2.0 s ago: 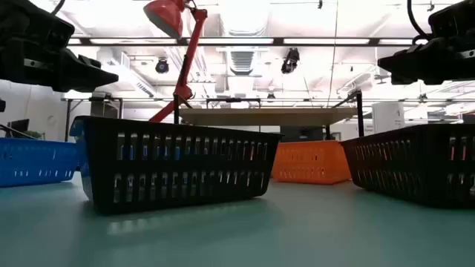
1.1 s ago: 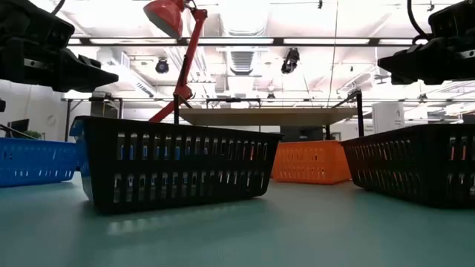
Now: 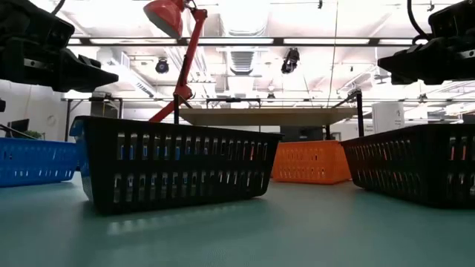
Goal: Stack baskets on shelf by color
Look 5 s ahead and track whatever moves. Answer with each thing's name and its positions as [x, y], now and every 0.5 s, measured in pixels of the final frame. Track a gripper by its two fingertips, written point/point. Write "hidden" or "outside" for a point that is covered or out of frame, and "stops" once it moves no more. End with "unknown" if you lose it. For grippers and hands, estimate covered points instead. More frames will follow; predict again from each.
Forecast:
robot's left gripper: [115, 82]/[115, 82] [116, 82]/[116, 82] [115, 82]/[115, 82] [115, 82]/[115, 82] [115, 82]/[115, 82] [118, 65]/[118, 65] [111, 1]/[111, 1] outside outside outside outside
robot's right gripper: [380, 75]/[380, 75] [380, 75]/[380, 75] [380, 75]/[380, 75] [380, 75]/[380, 75] [380, 72]/[380, 72] [380, 72]/[380, 72] [376, 74]/[376, 74] [368, 47]/[368, 47] [356, 41]/[356, 41] [336, 38]/[336, 38] [303, 43]/[303, 43]

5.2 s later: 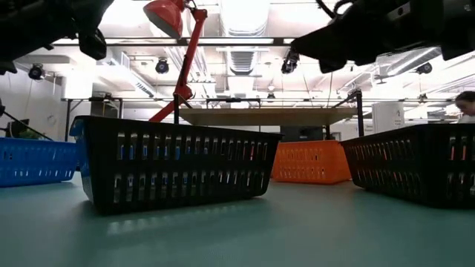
orange plastic basket: [310, 162] [310, 162] [310, 162] [310, 162] [310, 162] [310, 162] [305, 161] [304, 150] [278, 95] [257, 65] [249, 69]
robot's right gripper: [289, 46]/[289, 46] [274, 79]/[274, 79] [285, 72]/[283, 73] [275, 69]/[273, 74] [305, 133]/[303, 130] [300, 156]/[301, 151] [295, 160]/[296, 159] [299, 149]/[299, 149] [292, 74]/[292, 74] [245, 19]/[245, 19] [239, 51]/[239, 51]

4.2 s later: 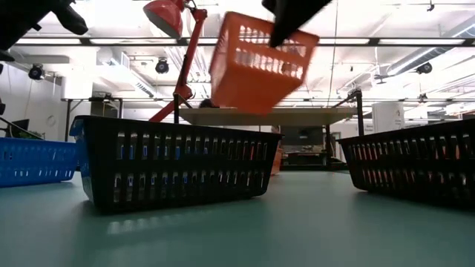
orange plastic basket: [261, 63] [254, 67] [246, 71] [238, 74] [229, 89] [228, 93] [227, 94] [227, 96] [221, 96] [214, 97] [212, 97]
robot's right gripper: [269, 44]/[269, 44] [238, 27]/[238, 27] [242, 63]/[242, 63] [233, 68]/[233, 68] [228, 85]/[228, 85] [227, 89]/[228, 89] [232, 64]/[233, 64] [260, 86]/[260, 86] [245, 97]/[245, 97] [236, 99]/[236, 99] [246, 87]/[246, 87]

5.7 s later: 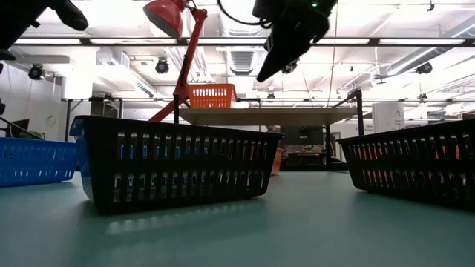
robot's left gripper: outside outside outside outside outside outside outside outside outside outside [205, 12]/[205, 12]
robot's right gripper: [257, 79]/[257, 79] [257, 80]/[257, 80] [267, 69]/[267, 69] [289, 48]/[289, 48] [308, 1]/[308, 1] [309, 0]/[309, 0] [327, 20]/[327, 20] [320, 31]/[320, 31] [318, 30]/[315, 37] stops

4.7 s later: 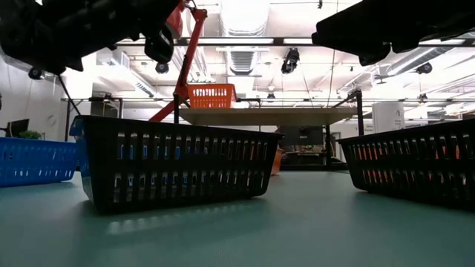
blue plastic basket: [175, 162] [175, 162] [175, 162] [175, 162] [175, 162] [175, 162] [177, 160] [185, 140] [215, 69] [268, 49] [279, 70]
robot's left gripper: outside [200, 62]/[200, 62] [198, 18]/[198, 18] outside outside outside outside outside outside outside outside
robot's right gripper: [319, 28]/[314, 37] [310, 32]/[307, 41] [274, 72]/[272, 73] [236, 79]/[233, 78] [218, 139]/[210, 130] [211, 153]/[202, 144] [204, 150]/[202, 148] [196, 114]/[196, 114] [230, 32]/[230, 32] [276, 12]/[276, 12] [272, 61]/[272, 61]

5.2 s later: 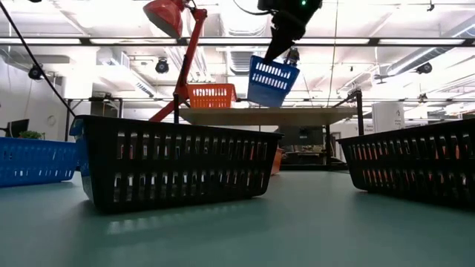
blue plastic basket: [271, 82] [268, 92] [265, 96] stops
robot's right gripper: [263, 64]/[263, 64] [258, 84]/[258, 84] [256, 83]/[257, 82] [260, 66]/[261, 66] [294, 78]/[294, 78] [298, 55]/[298, 55] [258, 60]/[258, 60] [257, 89]/[258, 90] [254, 107]/[260, 104] [248, 108]/[254, 105] [252, 80]/[241, 81]

